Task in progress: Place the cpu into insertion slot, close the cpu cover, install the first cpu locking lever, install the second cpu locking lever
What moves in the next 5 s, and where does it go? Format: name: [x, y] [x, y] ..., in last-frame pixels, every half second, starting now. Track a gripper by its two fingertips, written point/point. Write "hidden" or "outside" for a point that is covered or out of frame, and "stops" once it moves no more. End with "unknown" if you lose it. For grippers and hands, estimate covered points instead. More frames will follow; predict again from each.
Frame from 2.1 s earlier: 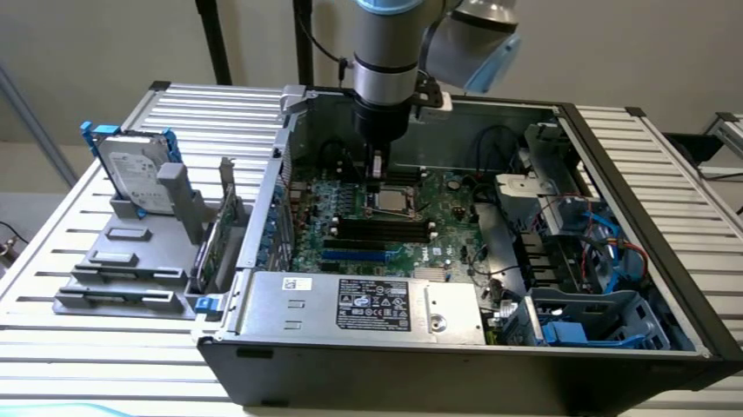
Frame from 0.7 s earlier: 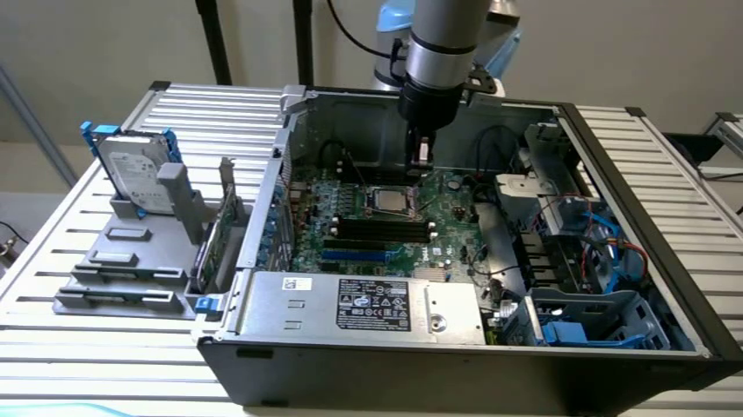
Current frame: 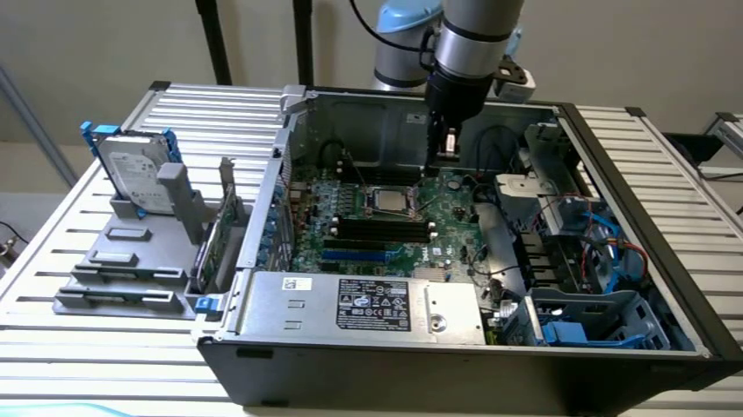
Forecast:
metal CPU cover: [425, 203] [425, 203] [425, 203] [425, 203] [423, 201] [421, 199] [419, 196] [416, 194] [414, 192] [412, 192] [404, 192]
gripper: [432, 177]/[432, 177] [446, 177]/[446, 177] [459, 178]/[459, 178] [459, 183]/[459, 182] [458, 187]/[458, 187] [453, 191]/[453, 191] [447, 191]/[447, 190] [440, 190]/[440, 190] [434, 190]/[434, 189] [427, 189]/[427, 188] [419, 188]/[419, 188]

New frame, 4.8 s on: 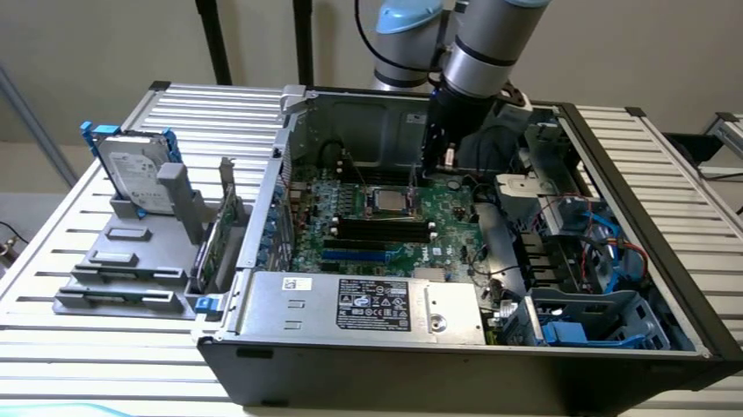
metal CPU cover: [411, 191] [395, 197] [390, 202] stops
gripper: [422, 188]/[422, 188] [414, 188]/[414, 187] [406, 187]/[406, 187] [397, 187]/[397, 187] [385, 187]/[385, 186] [376, 189]/[376, 189] [373, 194]/[373, 193] [371, 198]/[371, 198] [370, 201]/[370, 201] stops

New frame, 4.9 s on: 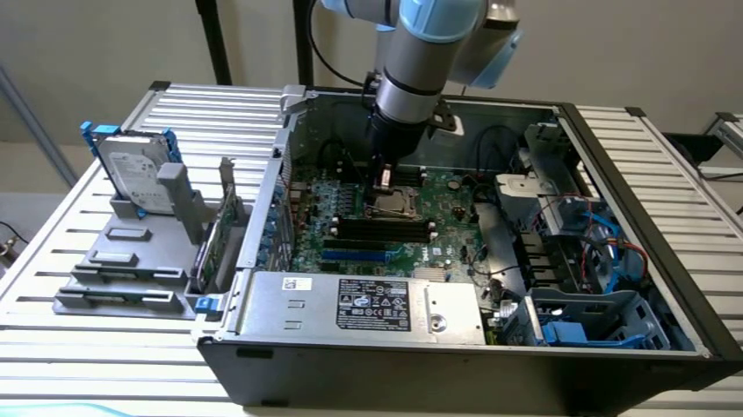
gripper: [368, 205]/[368, 205] [367, 207]/[367, 207] [367, 204]/[367, 203] [361, 200]/[361, 200] [349, 199]/[349, 199] [346, 199]/[346, 198] [346, 198]/[346, 198] [346, 198]/[346, 198] [345, 198]/[346, 198] [342, 195]/[342, 194] [340, 191]/[340, 191]

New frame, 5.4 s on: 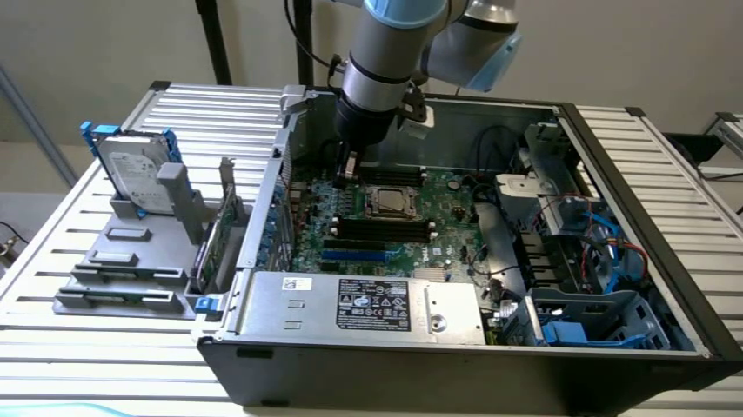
gripper: [338, 190]/[338, 190] [335, 188]/[335, 188] [334, 186]/[334, 186] [335, 183]/[335, 183] [335, 178]/[335, 178] [335, 173]/[335, 172] [336, 170]/[336, 170] [338, 169]/[339, 169] [340, 167]/[340, 167] [342, 161]/[342, 161] [343, 160]/[343, 160]

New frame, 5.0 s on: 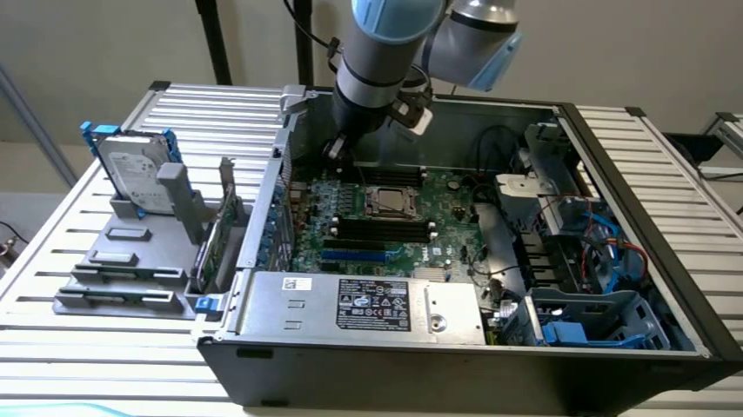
metal CPU locking lever: [359, 168] [360, 168] [363, 168] [366, 167] [373, 169] [382, 174] stops
gripper: [343, 160]/[343, 160] [345, 161]/[345, 161] [349, 163]/[349, 162] [354, 164]/[354, 164] [363, 164]/[363, 163] [366, 165]/[367, 165] [366, 169]/[366, 169] [366, 174]/[366, 174] [366, 177]/[366, 177] stops

